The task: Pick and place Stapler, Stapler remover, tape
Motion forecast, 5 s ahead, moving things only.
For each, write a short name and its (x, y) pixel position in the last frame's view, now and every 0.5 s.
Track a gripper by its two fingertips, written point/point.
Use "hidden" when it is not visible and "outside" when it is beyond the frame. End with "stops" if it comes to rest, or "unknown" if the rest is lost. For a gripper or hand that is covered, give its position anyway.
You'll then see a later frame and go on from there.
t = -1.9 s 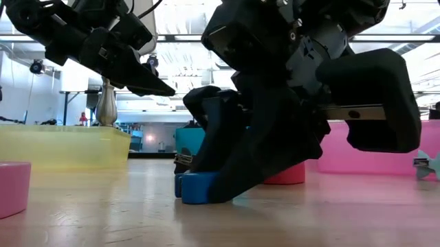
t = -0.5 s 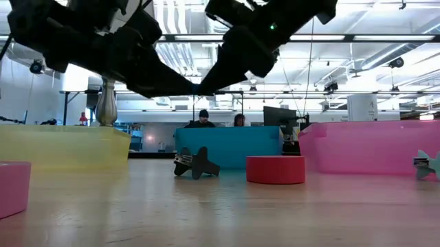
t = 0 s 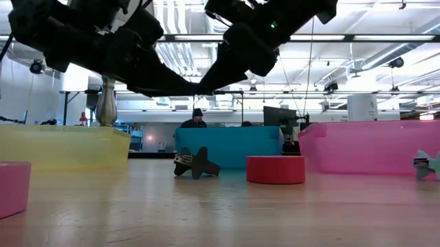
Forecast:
blue mini stapler: (198, 89) (197, 89) (197, 89) (197, 87) (197, 87) (195, 90) (150, 94) (96, 123) (85, 153) (83, 159) (83, 160)
robot's left gripper: (196, 92)/(195, 88) (195, 91)/(195, 89) (196, 90)/(195, 89) (196, 89)/(196, 88) (195, 90)/(194, 88) (189, 92)/(188, 90) (143, 91)/(143, 90) (83, 121)/(84, 120) (79, 148)/(81, 148) (94, 130)/(95, 131) (140, 86)/(138, 82)
robot's right gripper: (196, 91)/(196, 90) (196, 92)/(197, 91) (196, 92)/(197, 91) (196, 91)/(198, 89) (201, 92)/(202, 89) (211, 103)/(212, 99) (212, 104)/(212, 100) (212, 104)/(213, 100) (210, 103)/(211, 101) (205, 115)/(205, 116) (205, 111)/(206, 113)

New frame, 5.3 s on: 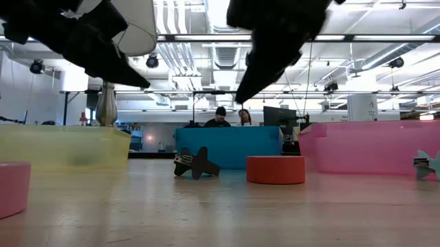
yellow mini stapler: hidden hidden hidden hidden hidden hidden hidden (334, 82) (220, 52) (190, 53) (186, 63)
robot's left gripper: (149, 85)/(146, 83) (163, 91)/(161, 91) (165, 99)/(164, 100) (165, 99)/(164, 100) (165, 99)/(165, 100) (165, 99)/(165, 100) (165, 99)/(165, 100) (170, 91)/(169, 89) (182, 79)/(178, 73) (190, 89)/(190, 84) (190, 89)/(188, 82)
robot's right gripper: (241, 96)/(239, 102) outside/(425, 72) outside outside outside outside outside (380, 105)/(361, 106) (192, 40)/(194, 41) (178, 64)/(181, 65) (172, 66)/(175, 68)

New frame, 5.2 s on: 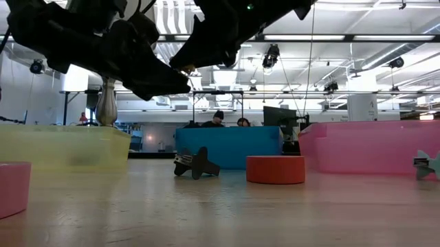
yellow mini stapler: (185, 67) (183, 52) (183, 47) (182, 46) (182, 47) (181, 52) (157, 71) (122, 86) hidden hidden hidden
robot's left gripper: (190, 89)/(188, 81) (191, 81)/(189, 73) (195, 59)/(191, 49) (194, 56)/(193, 53) (193, 59)/(192, 55) (193, 64)/(193, 60) (175, 76)/(176, 74) (89, 118)/(93, 118) (63, 142)/(68, 143) (68, 143)/(72, 145) (69, 147)/(73, 150)
robot's right gripper: (172, 66)/(175, 68) (172, 45)/(175, 48) (171, 44)/(174, 47) (171, 44)/(174, 47) (171, 45)/(176, 50) (181, 44)/(186, 50) (213, 63)/(218, 70) (215, 66)/(219, 72) (211, 63)/(216, 69) (207, 59)/(211, 65) (208, 60)/(211, 65)

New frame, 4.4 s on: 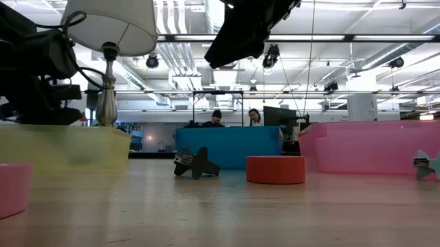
dark brown staple remover: (196, 163) (196, 163) (196, 163) (196, 163) (197, 163) (198, 164) (200, 164) (211, 164) (222, 161) (212, 144) (219, 95)
robot's left gripper: (63, 146)/(67, 147) (72, 145)/(75, 147) (84, 127)/(92, 133) (139, 80)/(142, 79) (151, 85)/(152, 88) (156, 96)/(157, 98) (155, 104)/(157, 106) (154, 108)/(157, 109) stops
robot's right gripper: (207, 59)/(211, 66) (207, 59)/(211, 65) (214, 73)/(218, 78) (218, 85)/(219, 94) (223, 85)/(219, 92) (216, 132)/(211, 132) (199, 159)/(192, 154) (208, 177)/(200, 170) (205, 175)/(203, 172) (192, 152)/(190, 151) (200, 104)/(198, 103)

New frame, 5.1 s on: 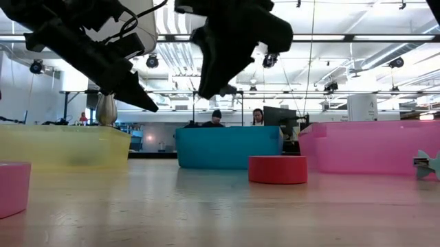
dark brown staple remover: (220, 86) (235, 119) hidden hidden hidden hidden hidden hidden hidden hidden hidden
robot's left gripper: (154, 108)/(157, 109) (154, 108)/(157, 109) (154, 108)/(157, 109) (154, 108)/(157, 109) (157, 109)/(155, 105) (138, 71)/(124, 51) (29, 114)/(25, 98) outside outside outside (0, 185)/outside
robot's right gripper: (206, 97)/(204, 96) (224, 130)/(224, 129) (224, 144)/(224, 144) (219, 143)/(221, 142) (222, 128)/(224, 128) (240, 109)/(235, 110) (262, 97)/(255, 99) (272, 85)/(264, 87) (277, 93)/(270, 95) stops

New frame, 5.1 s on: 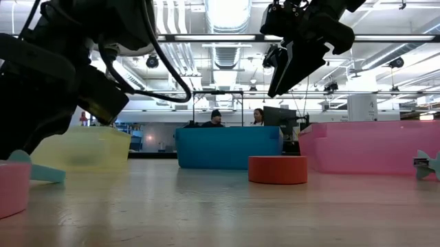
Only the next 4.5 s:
light teal staple remover: (29, 169) (93, 144) (158, 119) (213, 101) hidden hidden hidden hidden hidden hidden
robot's left gripper: (4, 186)/outside (50, 179)/(47, 178) (149, 144)/(150, 145) (206, 106)/(208, 107) (205, 140)/(207, 142) (206, 140)/(208, 145) (230, 114)/(234, 117) (234, 113)/(236, 115) stops
robot's right gripper: (278, 93)/(270, 96) (277, 93)/(270, 96) (279, 94)/(273, 97) (326, 124)/(319, 125) (329, 114)/(323, 118) (334, 110)/(328, 115) (365, 101)/(355, 109) (421, 121)/(410, 129) outside (433, 148)/(423, 148)

